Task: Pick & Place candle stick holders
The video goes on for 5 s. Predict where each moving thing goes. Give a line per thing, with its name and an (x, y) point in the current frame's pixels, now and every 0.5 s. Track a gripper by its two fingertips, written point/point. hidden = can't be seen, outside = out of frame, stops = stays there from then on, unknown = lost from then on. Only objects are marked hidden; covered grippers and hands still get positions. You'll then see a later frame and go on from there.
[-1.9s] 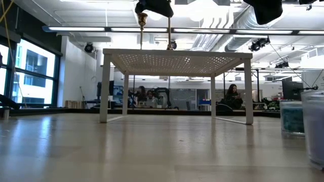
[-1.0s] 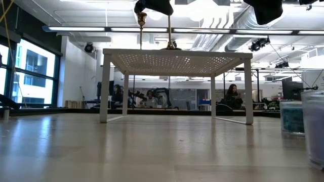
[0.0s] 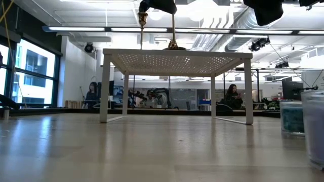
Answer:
tall brass candlestick holder: (173, 22) (177, 7) (178, 7) (182, 17) (181, 20) (181, 22) (183, 23) stops
robot's left gripper: (176, 5)/(177, 5) outside outside (183, 3)/(183, 2) (182, 6)/(182, 5) (183, 10)/(184, 10) (181, 16)/(182, 14) (181, 14)/(183, 11) (181, 10)/(182, 7) (174, 7)/(175, 5) (165, 5)/(166, 2)
robot's right gripper: outside/(245, 0) outside/(245, 1) outside/(246, 3) outside/(248, 9) outside/(247, 14) outside/(247, 12) stops

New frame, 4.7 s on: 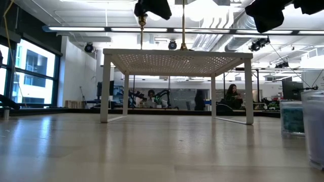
teal candle in glass jar: (297, 119) (297, 119) (297, 119) (297, 119) (297, 119) (297, 119) (295, 119) (292, 119) (292, 117) (287, 100) (277, 74)
robot's left gripper: (169, 11)/(170, 8) outside outside outside outside outside outside outside outside outside outside
robot's right gripper: outside/(247, 10) outside/(247, 9) outside/(252, 22) (321, 47)/(276, 63) outside/(290, 88) outside/(300, 112) (322, 125)/(285, 122) (307, 118)/(273, 117) (311, 120)/(283, 121) (286, 83)/(260, 88) (273, 53)/(247, 62)

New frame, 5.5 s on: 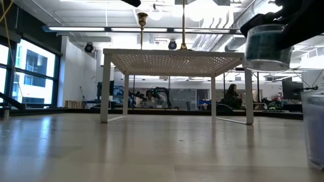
teal candle in glass jar: (268, 48) (249, 31) (231, 14) (216, 0) stops
robot's left gripper: outside outside outside outside outside outside (206, 13)/outside (210, 7)/outside (212, 2)/outside outside outside
robot's right gripper: (276, 46)/(249, 58) outside/(224, 14) outside outside outside outside outside stops

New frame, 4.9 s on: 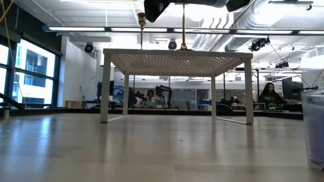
teal candle in glass jar: (214, 0) (213, 0) (213, 0) (217, 0) (220, 0) (219, 0) (219, 0) (218, 0) (218, 0) (205, 0) (186, 0)
robot's left gripper: outside outside outside (212, 4)/outside outside (213, 1)/outside outside outside outside outside outside

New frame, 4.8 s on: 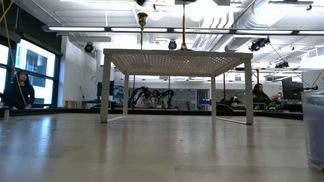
teal candle in glass jar: (186, 0) hidden hidden (133, 17) (128, 28) (129, 30) (130, 32) (134, 37) (137, 42) (138, 43) (143, 42)
robot's left gripper: outside outside (141, 2)/(153, 0) (127, 14)/(140, 13) (120, 29)/(133, 29) (120, 33)/(133, 31) (123, 35)/(136, 32) (129, 39)/(142, 35) (132, 48)/(146, 46) (129, 49)/(148, 47) (135, 43)/(155, 39)

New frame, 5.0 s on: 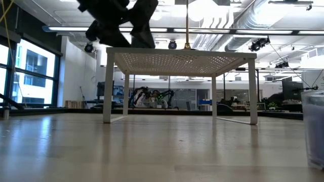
tall brass candlestick holder: (187, 22) (187, 22) (187, 22) (187, 22) (183, 18) (180, 16) stops
teal candle in glass jar: (143, 42) (144, 42) (144, 42) (144, 42) (137, 37) (132, 32) stops
white perforated metal shelf: (180, 84) (180, 84) (180, 84) (180, 84) (173, 82) (167, 80) stops
short brass candlestick holder: hidden hidden hidden (143, 33) (135, 28) (129, 24) stops
robot's left gripper: (135, 43)/(155, 39) (135, 43)/(154, 39) (134, 42)/(154, 38) (126, 35)/(144, 31) (101, 35)/(114, 26) (107, 0)/outside outside outside outside outside outside

